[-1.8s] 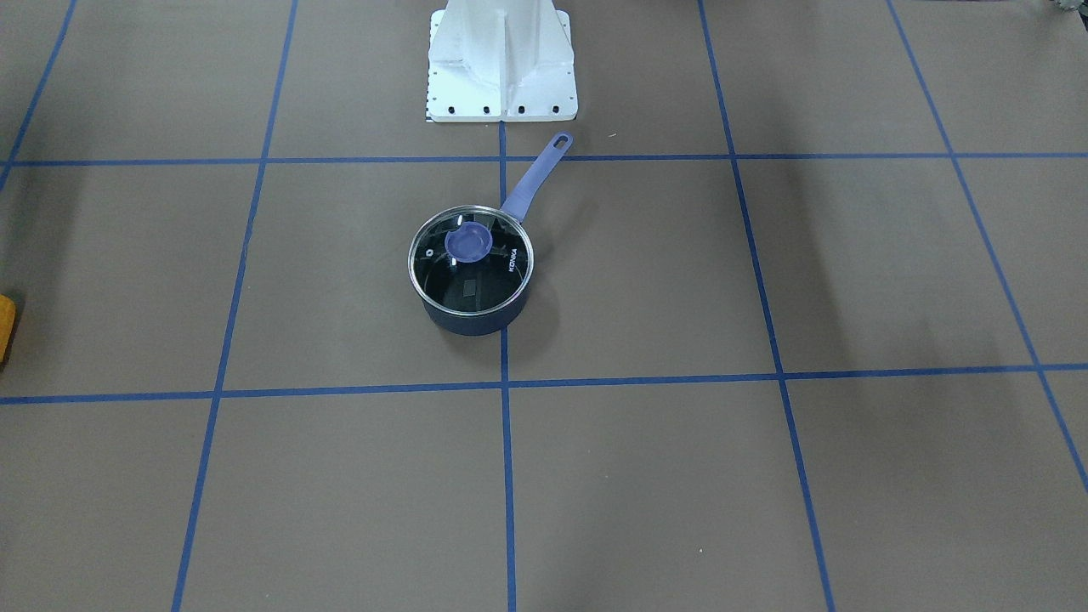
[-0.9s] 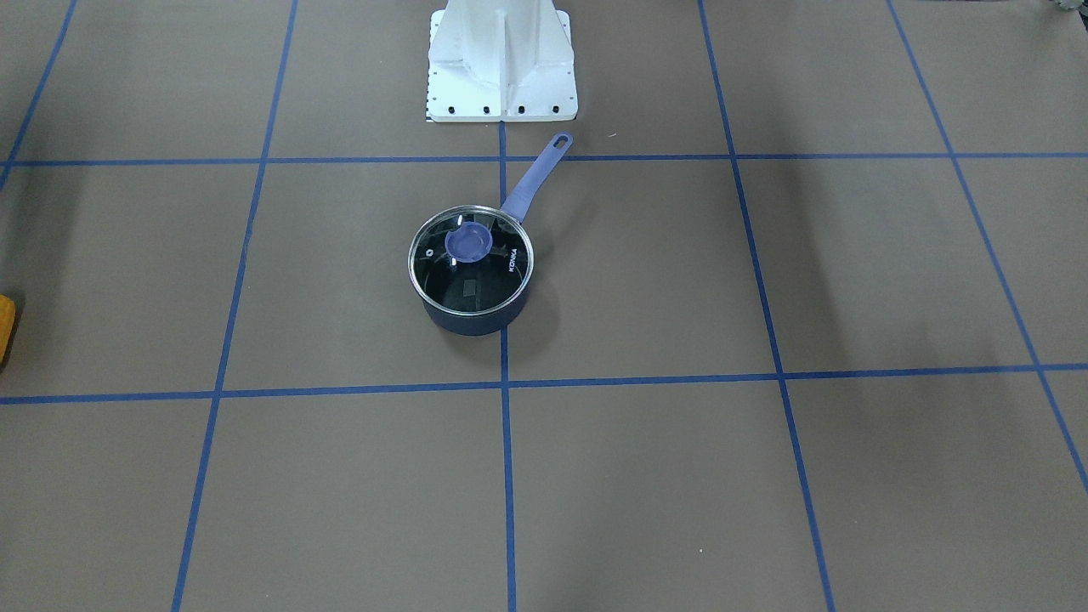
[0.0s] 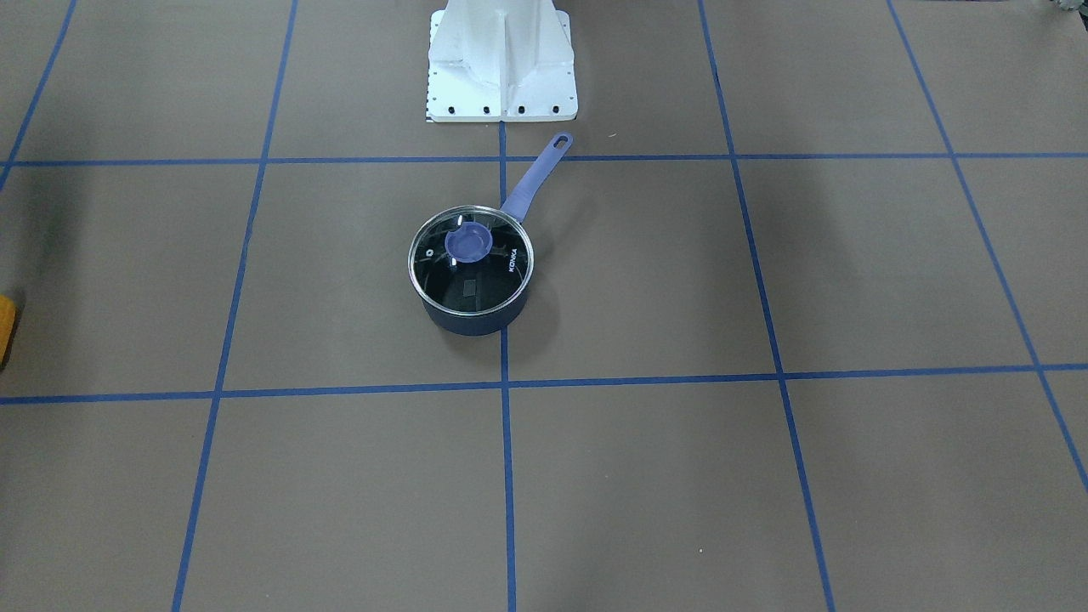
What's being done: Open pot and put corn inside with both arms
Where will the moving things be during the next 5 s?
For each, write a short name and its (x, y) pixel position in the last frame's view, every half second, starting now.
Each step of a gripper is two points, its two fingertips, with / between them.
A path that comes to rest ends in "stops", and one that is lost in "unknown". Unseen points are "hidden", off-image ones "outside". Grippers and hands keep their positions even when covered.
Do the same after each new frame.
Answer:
right gripper: outside outside (852, 284)/(936, 312) (665, 252)/(748, 265) (535, 235)/(614, 237) (463, 231)/(537, 229) (434, 233)/(505, 229) (433, 238)/(502, 234) (432, 243)/(498, 239) (435, 245)/(495, 242) (442, 246)/(494, 244)

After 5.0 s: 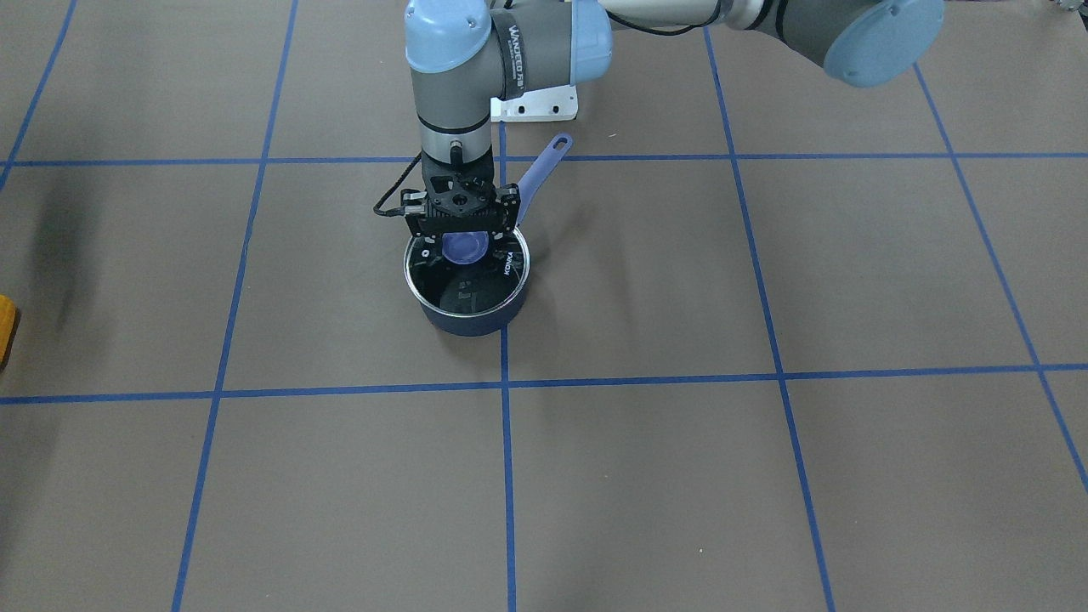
glass lid with blue knob: (466, 264) (571, 241) (677, 219) (773, 213) (850, 243) (893, 263) (890, 269) stops
right gripper: (439, 247)/(491, 245) (545, 222)/(600, 225) (652, 197)/(710, 204) (751, 190)/(809, 201) (832, 221)/(884, 236) (879, 240)/(931, 259) (879, 242)/(937, 266) outside outside outside outside

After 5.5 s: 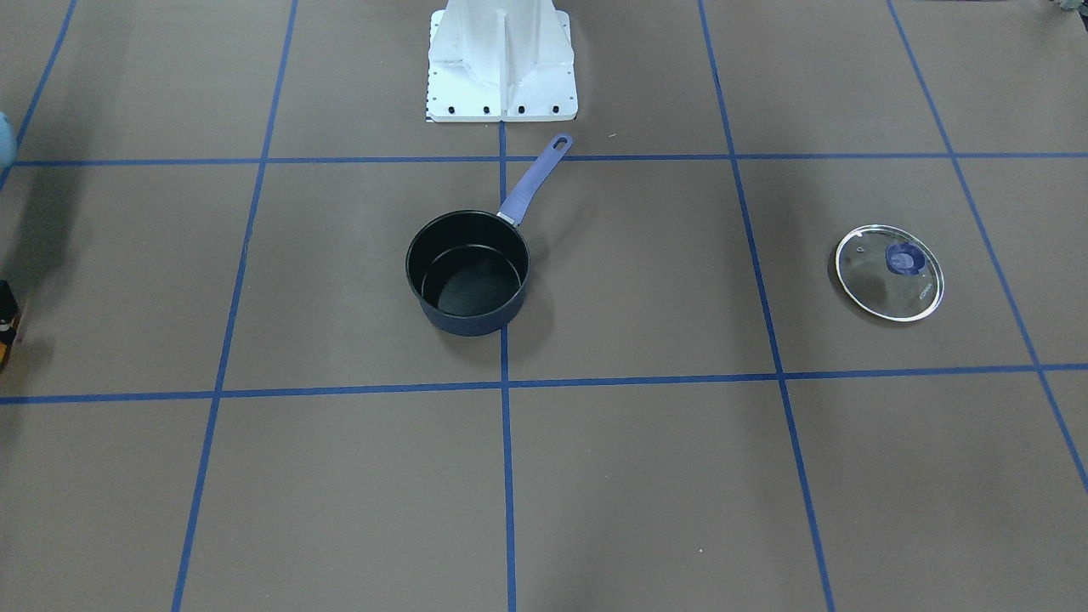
yellow corn cob: (2, 328) (110, 319) (219, 310) (315, 299) (382, 283) (450, 266) (476, 264) (476, 271) stops
left gripper: outside outside outside (296, 283)/(337, 287) (356, 268)/(403, 271) (417, 254)/(470, 255) (349, 278)/(416, 274) (200, 326)/(283, 317) (50, 375)/(151, 360) outside outside

